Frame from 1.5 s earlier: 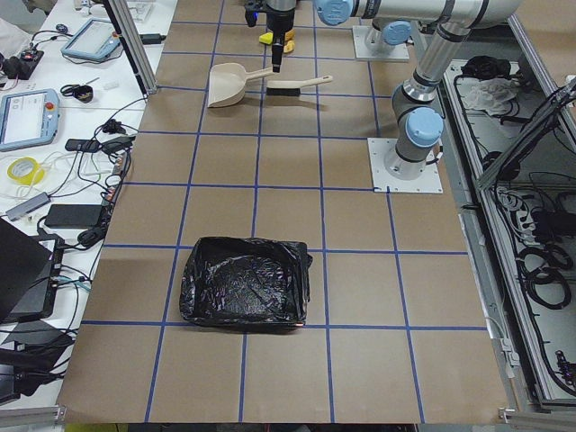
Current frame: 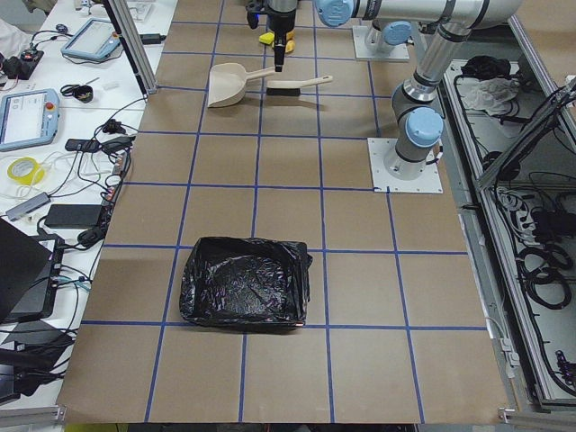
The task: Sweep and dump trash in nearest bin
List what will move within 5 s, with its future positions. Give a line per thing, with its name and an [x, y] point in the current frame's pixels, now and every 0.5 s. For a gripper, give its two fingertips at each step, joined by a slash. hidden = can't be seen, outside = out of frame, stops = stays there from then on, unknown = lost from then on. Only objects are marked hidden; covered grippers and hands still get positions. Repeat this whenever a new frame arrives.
robot's left gripper: [278, 72]/[279, 53] [279, 72]/[280, 53] [282, 77]/[283, 59] [293, 73]/[295, 55] [303, 76]/[306, 60] [315, 79]/[318, 63] [322, 81]/[324, 65] [323, 83]/[324, 68] [324, 86]/[325, 72] [325, 88]/[326, 77] [325, 87]/[325, 81]
robot's right gripper: outside outside outside outside [265, 11]/outside [256, 39]/[258, 27] [254, 65]/[256, 53] [263, 77]/[264, 66] [269, 82]/[269, 71] [270, 80]/[270, 75] [267, 69]/[267, 65]

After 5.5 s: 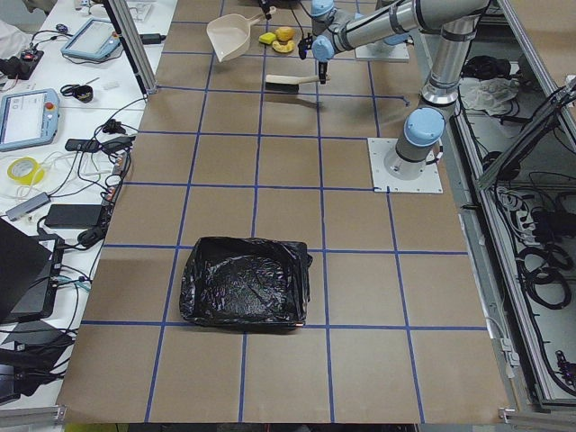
beige dustpan: [233, 34] [247, 21] [261, 8] [270, 4] [275, 7] [278, 11] [278, 13] [279, 15] stops
beige brush with black bristles: [290, 83] [283, 72] [276, 60] [274, 53] [278, 50] [282, 48] [288, 50] [291, 48] [287, 42] [283, 35] [285, 29]
golden croissant: [284, 47] [284, 47] [284, 47] [284, 47] [284, 47] [284, 47] [284, 47] [283, 45] [281, 38] [280, 31] [281, 29]
robot's left gripper: [323, 84]/[323, 80] [313, 72]/[312, 68] [307, 58]/[305, 53] [309, 47]/[307, 43] [310, 42]/[308, 37] [313, 40]/[310, 36] [318, 42]/[315, 38] [321, 42]/[319, 38] [317, 38]/[315, 34] [311, 36]/[310, 31] [312, 30]/[311, 25]
robot's right gripper: [271, 22]/[269, 18] outside outside outside outside outside outside outside stops

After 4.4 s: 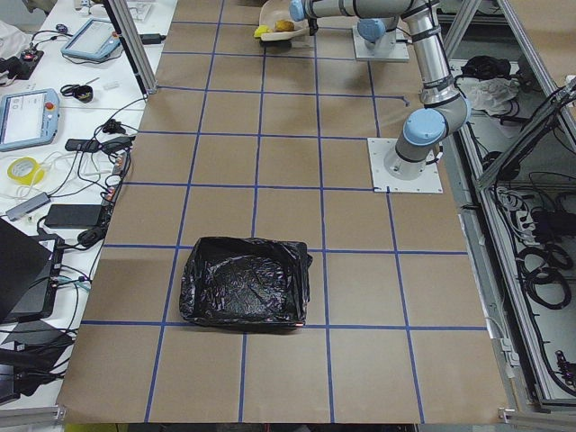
beige brush with black bristles: [283, 36] [285, 29] [287, 23] [290, 16] [282, 21] [274, 25] [265, 38] [258, 58] [270, 68] [282, 78] [289, 81]
yellow sponge: [262, 31] [264, 29] [266, 27] [268, 25] [266, 21] [264, 17] [263, 15] hidden hidden hidden hidden
round orange-brown potato: [284, 26] [284, 24] [284, 21] [284, 19] [282, 15] [281, 11] [280, 9] hidden hidden hidden hidden
golden croissant: [280, 31] [281, 29] [282, 27] [283, 25] [281, 22] [279, 19] [278, 17] hidden hidden hidden hidden
robot's left gripper: [312, 36]/[311, 32] [311, 31]/[310, 26] [318, 24]/[317, 19] [320, 14]/[319, 9] [324, 14]/[323, 9] [314, 21]/[313, 17] [294, 34]/[294, 30] [292, 58]/[292, 54] [304, 73]/[305, 69] [319, 80]/[319, 76] [323, 78]/[323, 74]

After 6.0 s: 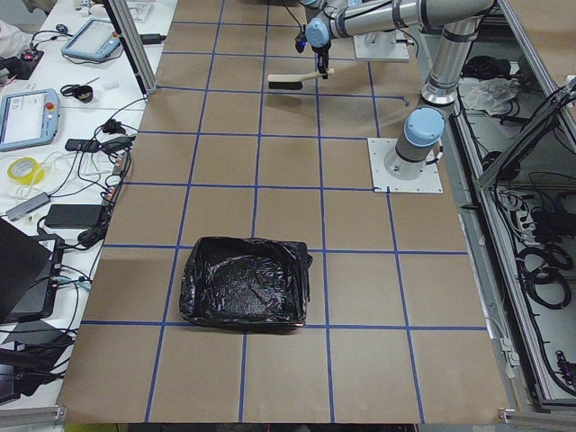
beige dustpan: hidden hidden hidden hidden hidden hidden hidden hidden [212, 4] [218, 33] [223, 62]
robot's left gripper: [326, 80]/[326, 76] [327, 82]/[328, 78] [327, 83]/[328, 79] [328, 84]/[328, 80] [328, 85]/[328, 81] [327, 86]/[329, 79] [318, 76]/[320, 66] [289, 62]/[292, 47] [261, 64]/[265, 47] [264, 71]/[266, 52] [274, 73]/[275, 55]
robot's right gripper: outside outside outside outside outside outside outside outside outside [258, 28]/[257, 24] [264, 56]/[263, 52]

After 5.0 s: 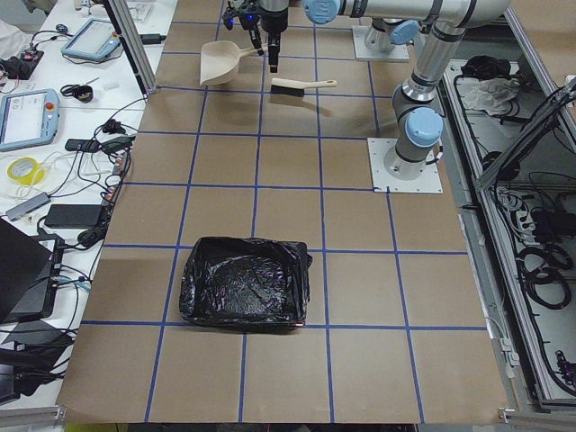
beige dustpan: [223, 61] [226, 69] [230, 77] [232, 84] stops
robot's right gripper: [264, 56]/[263, 51] [271, 75]/[270, 71] [272, 78]/[272, 73] [271, 77]/[271, 72] [272, 76]/[272, 72] [270, 73]/[270, 60] [278, 42]/[278, 30] [297, 19]/[297, 7] [292, 2]/outside outside outside

